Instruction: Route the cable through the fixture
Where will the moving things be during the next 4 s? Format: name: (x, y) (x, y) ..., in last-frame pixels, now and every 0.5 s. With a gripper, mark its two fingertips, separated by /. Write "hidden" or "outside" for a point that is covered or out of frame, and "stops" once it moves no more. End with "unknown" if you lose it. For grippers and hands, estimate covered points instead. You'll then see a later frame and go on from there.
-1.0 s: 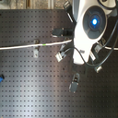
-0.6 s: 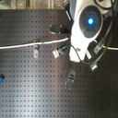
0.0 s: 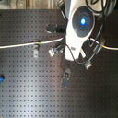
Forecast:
white cable with colored markers: (60, 39) (59, 39) (59, 41) (58, 43) (58, 44) (59, 45) (60, 45) (60, 44) (59, 44)
robot's right gripper: (71, 40)/(71, 39) (68, 41)/(68, 39) (64, 40)/(64, 39) (57, 41)/(58, 40) (57, 42)/(57, 41) (60, 43)/(60, 42) (62, 42)/(62, 41) (61, 41)/(62, 40) (59, 41)/(59, 40)

